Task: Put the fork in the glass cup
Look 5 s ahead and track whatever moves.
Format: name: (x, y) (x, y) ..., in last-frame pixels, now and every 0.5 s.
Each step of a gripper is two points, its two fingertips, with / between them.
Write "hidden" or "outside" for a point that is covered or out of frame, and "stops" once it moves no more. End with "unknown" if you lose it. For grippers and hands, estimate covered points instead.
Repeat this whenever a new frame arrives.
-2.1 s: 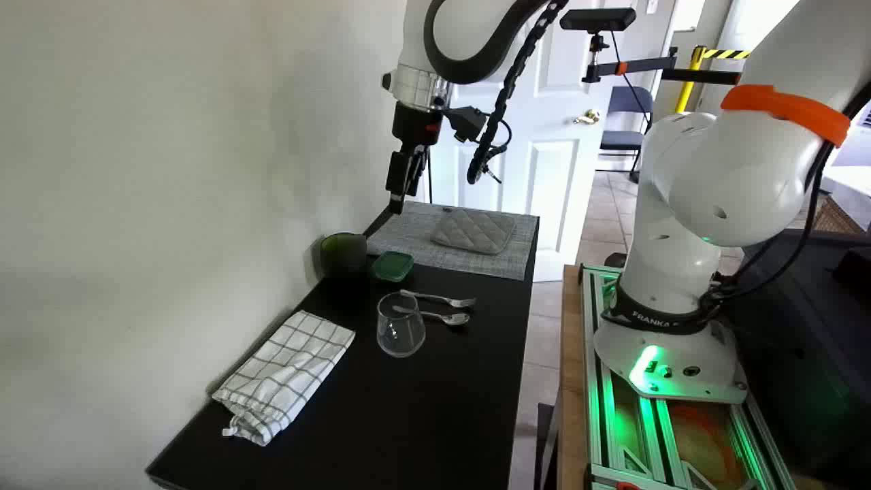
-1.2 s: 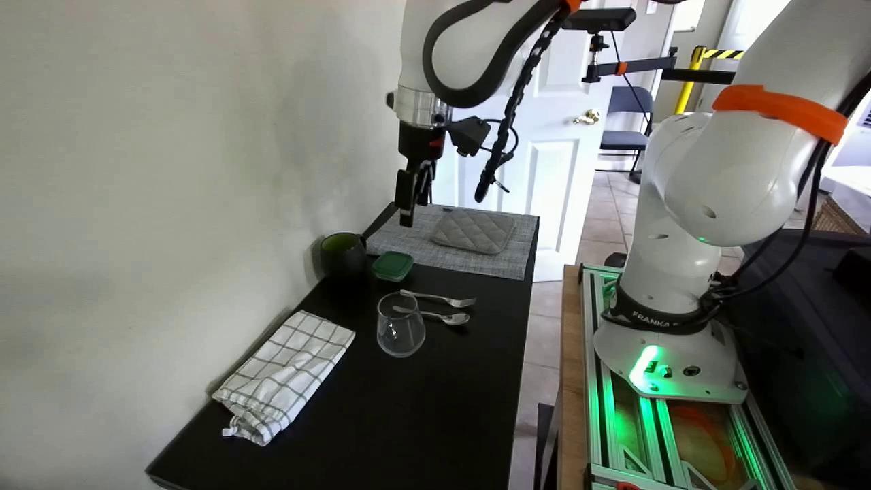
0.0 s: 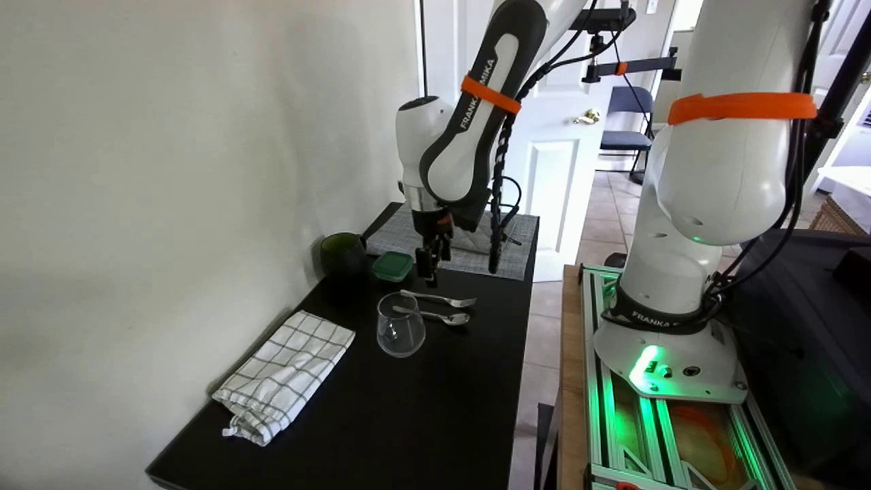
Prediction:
silver fork: (441, 299) (441, 299) (441, 299) (441, 299) (441, 299) (438, 299) (432, 292) (426, 275) (416, 268) (380, 260) (363, 256)
gripper: (445, 261)/(433, 286) (441, 267)/(429, 292) (439, 274)/(430, 293) (435, 275)/(424, 299) (429, 288)/(423, 303) (421, 297)/(420, 300) (416, 291)/(415, 294) (408, 270)/(407, 272) (397, 262)/(395, 265) (361, 247)/(358, 249) (345, 242)/(342, 244)

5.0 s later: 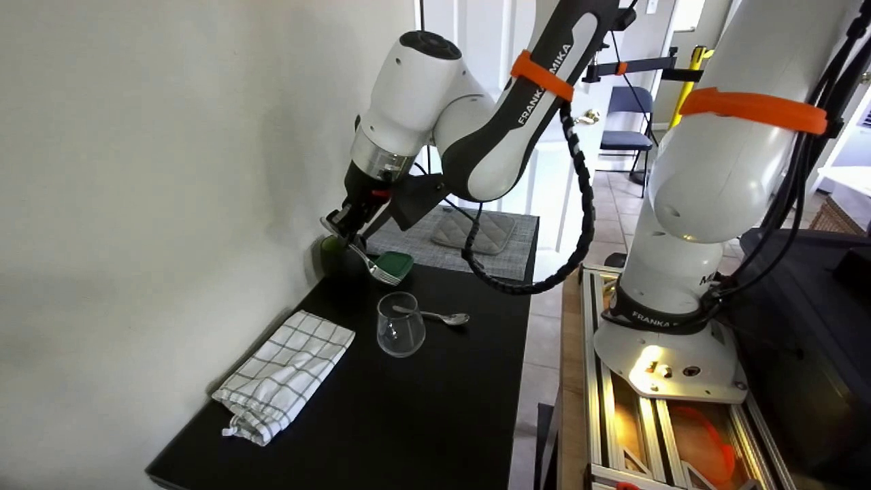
silver fork: (363, 256) (370, 267) (375, 274) (376, 275) (376, 273) (376, 277) (377, 291) (378, 297) (381, 301) stops
gripper: (345, 242)/(342, 244) (352, 251)/(349, 254) (359, 259)/(356, 262) (360, 260)/(357, 263) (357, 255)/(353, 258) (364, 261)/(361, 264) (363, 276)/(360, 279) (367, 281)/(364, 284) (372, 284)/(364, 291) (381, 276)/(354, 298) (380, 264)/(347, 290)

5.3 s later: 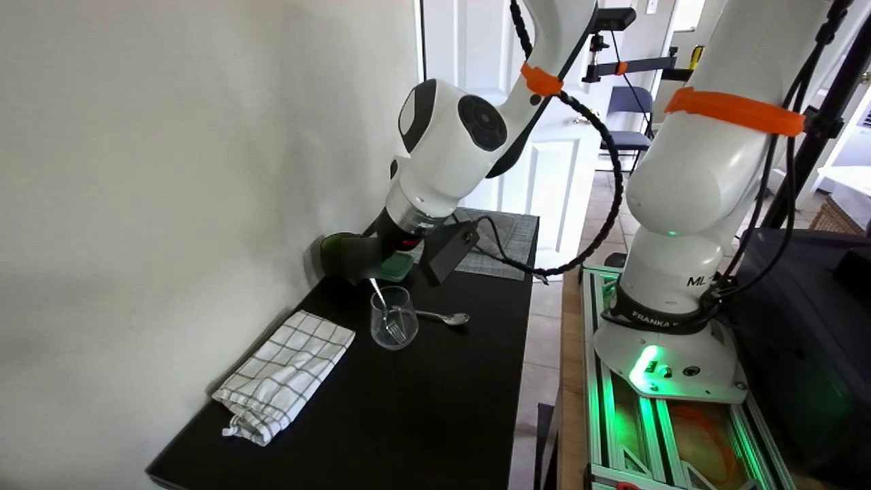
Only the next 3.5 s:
gripper: (384, 257)/(354, 282) (397, 247)/(372, 273) (396, 250)/(373, 277) (391, 253)/(369, 280) (385, 256)/(362, 284) (382, 264)/(359, 293) stops

